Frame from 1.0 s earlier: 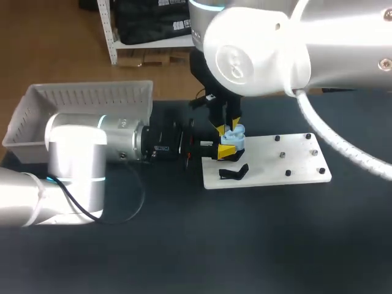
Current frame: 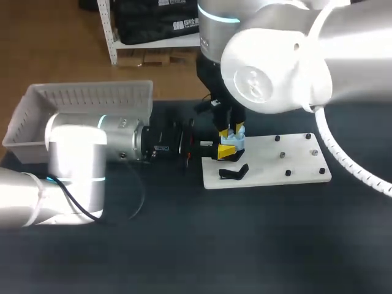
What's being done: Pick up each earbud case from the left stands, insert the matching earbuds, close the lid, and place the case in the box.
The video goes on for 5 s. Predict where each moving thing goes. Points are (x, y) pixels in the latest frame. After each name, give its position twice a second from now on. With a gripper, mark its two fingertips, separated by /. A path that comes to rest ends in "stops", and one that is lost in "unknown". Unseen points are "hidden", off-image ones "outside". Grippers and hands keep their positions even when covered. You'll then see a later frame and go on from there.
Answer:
light blue earbud case: (233, 138) (233, 138) (233, 138) (233, 138) (233, 138) (233, 138) (233, 138) (233, 138) (233, 138) (233, 138) (223, 133)
robot's right gripper: (228, 136)/(235, 133) (228, 136)/(234, 133) (227, 135)/(233, 133) (227, 136)/(233, 133) (227, 135)/(233, 132) (227, 135)/(233, 133) (227, 137)/(233, 135) (219, 136)/(238, 127) (227, 114)/(266, 104) (242, 115)/(281, 109) (239, 128)/(278, 121)

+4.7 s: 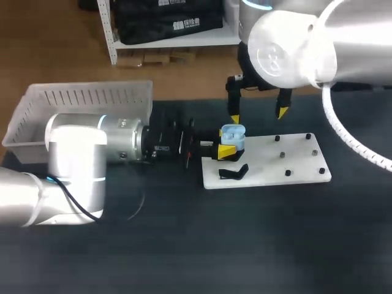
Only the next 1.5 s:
light blue earbud case: (233, 138) (217, 129) (201, 120) (191, 115)
robot's left gripper: (235, 140)/(235, 147) (235, 140)/(235, 147) (228, 134)/(228, 142) (164, 106)/(166, 112)
robot's right gripper: (241, 122)/(279, 116) (239, 128)/(278, 121) (260, 103)/(302, 102) (273, 105)/(316, 105)

